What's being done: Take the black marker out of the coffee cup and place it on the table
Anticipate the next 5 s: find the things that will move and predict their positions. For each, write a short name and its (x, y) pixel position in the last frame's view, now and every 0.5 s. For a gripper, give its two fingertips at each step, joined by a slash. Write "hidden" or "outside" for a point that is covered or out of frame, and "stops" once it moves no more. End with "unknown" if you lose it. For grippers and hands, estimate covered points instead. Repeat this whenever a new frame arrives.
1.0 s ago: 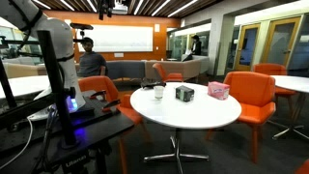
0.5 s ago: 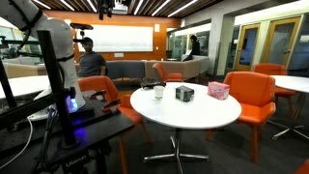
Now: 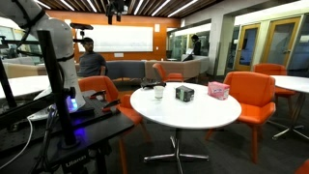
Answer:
gripper: (119, 22)/(111, 24) (138, 30)/(129, 33) (155, 42)/(146, 44) (159, 60)/(153, 59) (157, 70)/(152, 68) (157, 71)/(152, 68) (160, 81)/(155, 78) (160, 84)/(156, 82) (160, 86)/(157, 84) (160, 89)/(158, 87) (159, 91)/(157, 89)

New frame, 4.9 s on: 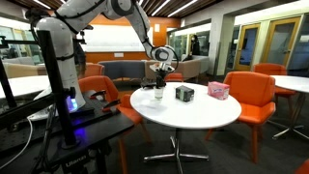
black marker: (158, 91) (158, 91) (159, 89) (157, 78) (159, 77) (164, 85) (167, 96) (166, 101) (164, 105) (163, 107) (162, 107)
gripper: (159, 91)/(157, 89) (158, 90)/(157, 90) (158, 87)/(157, 86) (156, 75)/(155, 75) (158, 74)/(158, 73) (163, 83)/(162, 83) (165, 94)/(164, 94) (163, 102)/(162, 102) (162, 103)/(161, 103) (160, 107)/(159, 106) (161, 104)/(160, 103)

